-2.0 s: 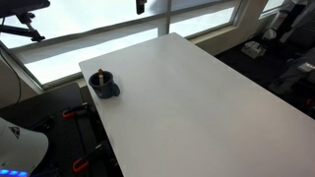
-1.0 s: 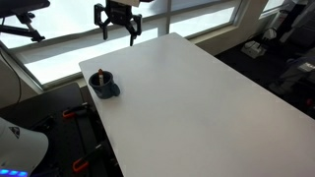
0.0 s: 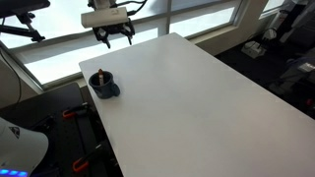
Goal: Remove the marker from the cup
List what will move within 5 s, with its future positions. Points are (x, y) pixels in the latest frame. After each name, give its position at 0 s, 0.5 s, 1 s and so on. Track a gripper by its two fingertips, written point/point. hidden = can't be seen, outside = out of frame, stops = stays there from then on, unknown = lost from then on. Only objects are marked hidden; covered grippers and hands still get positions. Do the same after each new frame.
gripper: (130, 43)/(111, 47) (120, 52)/(100, 55) (124, 54)/(104, 57) (121, 62)/(100, 66) (124, 61)/(104, 67) (122, 56)/(104, 64) (123, 57)/(105, 64) (118, 61)/(101, 66) (111, 64)/(93, 68) (107, 67)/(89, 72) (110, 64)/(91, 68)

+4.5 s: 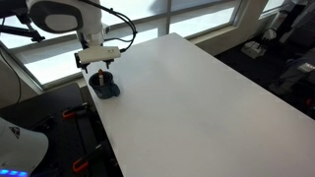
red-capped marker: (101, 81) (101, 81) (101, 81) (101, 81) (101, 81) (101, 81) (101, 81) (101, 81) (103, 81) (107, 80) (110, 78)
dark blue mug: (103, 85) (103, 85) (103, 85) (103, 85) (103, 85) (103, 85) (103, 85) (103, 85) (103, 85) (107, 85) (110, 84)
gripper: (107, 67)/(88, 72) (110, 64)/(91, 68) (113, 62)/(93, 67) (114, 63)/(95, 67) (119, 71)/(100, 76) (120, 76)/(102, 83) (116, 71)/(99, 80) (113, 66)/(96, 75) (110, 68)/(99, 74) (107, 70)/(103, 72) (106, 70)/(103, 71)

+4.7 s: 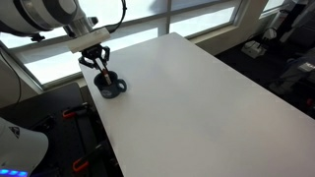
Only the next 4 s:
red-capped marker: (108, 80) (111, 77) (113, 74) (114, 67) (113, 55) (128, 59) (140, 89) (140, 108) (136, 123)
gripper: (106, 70)/(103, 71) (106, 70)/(103, 71) (110, 67)/(106, 69) (111, 54)/(107, 56) (109, 38)/(105, 39) (127, 40)/(122, 41) (147, 74)/(142, 74) (141, 99)/(137, 98) (145, 113)/(140, 111)

